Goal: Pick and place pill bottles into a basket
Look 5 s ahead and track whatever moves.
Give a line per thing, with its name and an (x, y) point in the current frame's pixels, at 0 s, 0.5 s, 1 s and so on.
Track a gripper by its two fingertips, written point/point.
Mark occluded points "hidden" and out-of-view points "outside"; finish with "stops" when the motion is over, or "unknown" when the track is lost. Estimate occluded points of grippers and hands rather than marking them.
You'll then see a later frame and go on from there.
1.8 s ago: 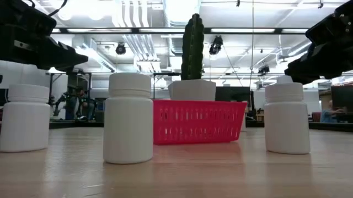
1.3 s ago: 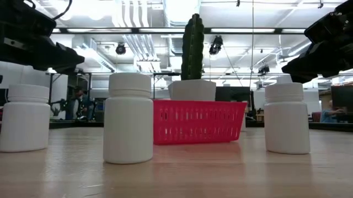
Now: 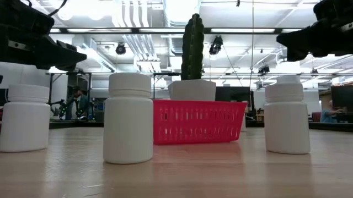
robot's right gripper: (276, 40)/(276, 40) (271, 40)/(271, 40) (274, 27)/(274, 27) (274, 49)/(274, 49) (274, 55)/(274, 55) (301, 34)/(301, 34) (303, 33)/(303, 33) (288, 42)/(288, 42) stops

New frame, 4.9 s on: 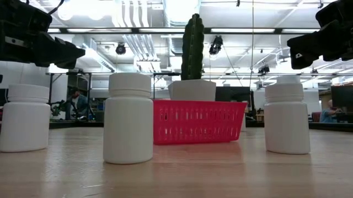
robot's left gripper: (82, 58)/(82, 58) (82, 58)/(82, 58) (82, 58)/(82, 58) (82, 58)/(82, 58) (82, 58)/(82, 58) (82, 58)/(82, 58) (82, 57)/(82, 57) (83, 51)/(83, 51) stops
robot's right gripper: (288, 44)/(288, 44) (288, 44)/(288, 44) (288, 44)/(288, 44) (288, 44)/(288, 44) (288, 44)/(288, 44) (288, 42)/(288, 42) (288, 42)/(288, 42) (277, 48)/(277, 48) (275, 49)/(275, 49) (255, 36)/(255, 36) (251, 63)/(251, 63)

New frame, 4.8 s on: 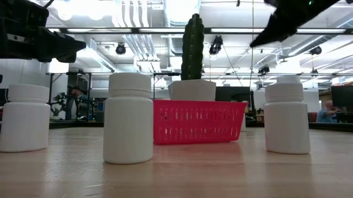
robot's left gripper: (83, 51)/(83, 51) (83, 51)/(83, 51) (83, 51)/(83, 51) (83, 52)/(83, 52) (83, 53)/(83, 53) (82, 59)/(82, 59) stops
robot's right gripper: (250, 48)/(250, 48) (249, 71)/(250, 71) (247, 81)/(248, 80) (243, 86)/(247, 85) (242, 91)/(244, 88) (242, 99)/(245, 97) (240, 97)/(246, 95) (237, 96)/(244, 96) (233, 108)/(239, 106) (230, 120)/(236, 117) (229, 110)/(234, 107)

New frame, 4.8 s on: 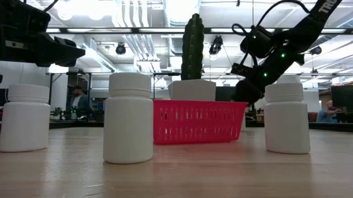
white pill bottle: (237, 115) (237, 115) (237, 115) (237, 115) (237, 115) (235, 108) (233, 83) (226, 74) (213, 68) (204, 67) (207, 75)
robot's right gripper: (228, 113)/(234, 110) (232, 112)/(237, 110) (232, 113)/(236, 111) (233, 113)/(236, 112) (234, 112)/(234, 112) (233, 106)/(233, 106) (230, 74)/(230, 77) (227, 56)/(225, 61) (211, 75)/(209, 79) (207, 53)/(203, 60) (206, 66)/(203, 72)

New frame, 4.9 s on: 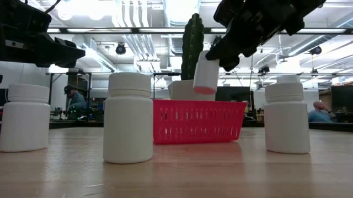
white pill bottle: (207, 72) (206, 87) (205, 103) (207, 109) (207, 113) (206, 118) stops
robot's left gripper: (82, 59)/(82, 59) (82, 59)/(82, 59) (82, 59)/(82, 59) (82, 59)/(82, 59) (82, 59)/(82, 59) (82, 59)/(82, 59) (82, 59)/(82, 59) (82, 58)/(82, 58) (79, 57)/(79, 57) (72, 54)/(72, 54) (68, 53)/(68, 53)
robot's right gripper: (207, 59)/(203, 66) (203, 88)/(200, 92) (201, 88)/(198, 92) (205, 96)/(203, 99) (205, 106)/(202, 108) (204, 105)/(202, 107) (203, 104)/(200, 107) (196, 95)/(194, 98) (192, 66)/(185, 76) (205, 45)/(194, 61) (228, 29)/(211, 53)

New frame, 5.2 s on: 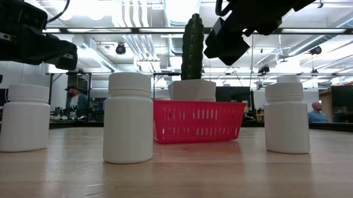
white pill bottle: (286, 118) (286, 118) (294, 118) stops
robot's right gripper: (228, 30)/(211, 53) (213, 56)/(203, 68) (254, 91)/(239, 99) (243, 71)/(228, 82) (214, 36)/(204, 52) (234, 60)/(221, 74) (261, 66)/(242, 82) (278, 77)/(258, 91) (301, 89)/(272, 102) (306, 102)/(277, 112) (298, 103)/(282, 109)

